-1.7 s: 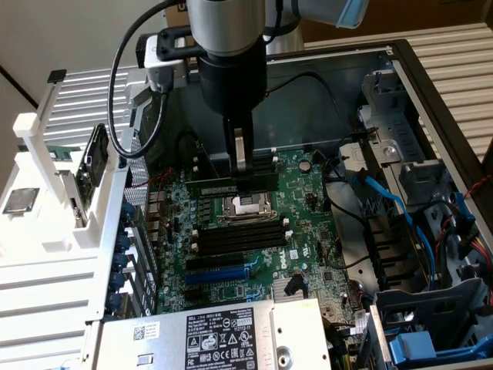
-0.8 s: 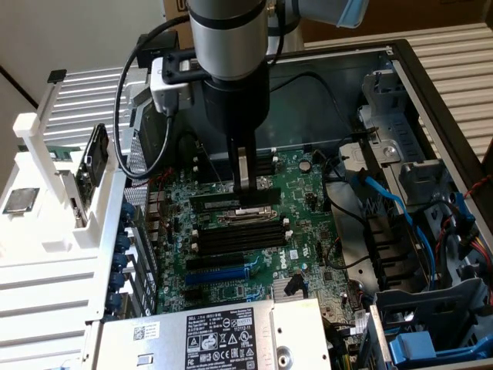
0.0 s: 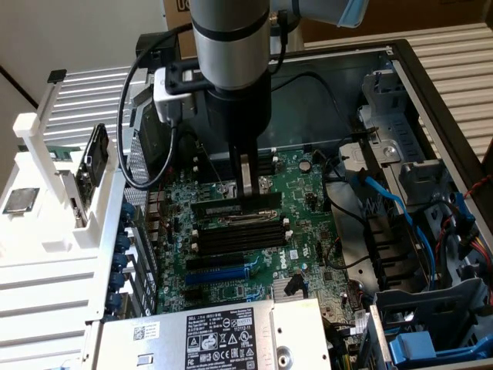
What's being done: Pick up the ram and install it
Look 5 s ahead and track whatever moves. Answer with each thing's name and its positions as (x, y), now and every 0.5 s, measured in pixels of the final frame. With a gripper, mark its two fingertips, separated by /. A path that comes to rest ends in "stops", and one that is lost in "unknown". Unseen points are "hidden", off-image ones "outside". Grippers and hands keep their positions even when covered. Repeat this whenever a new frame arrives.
green RAM stick: (236, 206) (238, 208) (240, 211) (241, 214) (243, 216) (242, 216) (242, 216) (242, 216) (242, 217) (242, 221) (242, 223)
black robot gripper: (250, 209)/(249, 203) (252, 211)/(252, 206) (255, 214)/(255, 208) (258, 216)/(257, 211) (261, 218)/(260, 213) (261, 217)/(261, 212) (262, 217)/(261, 211) (263, 216)/(262, 211) (263, 217)/(263, 212) (263, 221)/(262, 216) (263, 224)/(262, 218)

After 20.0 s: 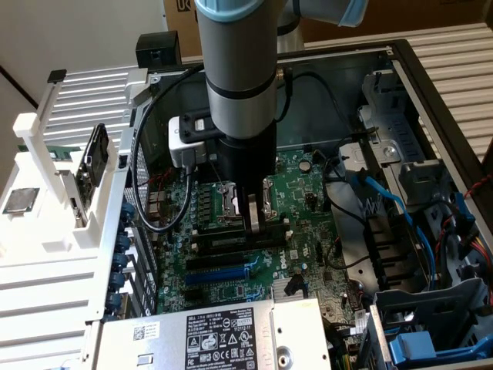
black robot gripper: (256, 242)/(255, 237) (254, 238)/(253, 232) (253, 234)/(251, 227) (251, 230)/(250, 222) (249, 227)/(248, 218) (248, 225)/(247, 216) (248, 224)/(247, 218) (247, 223)/(246, 218) stops

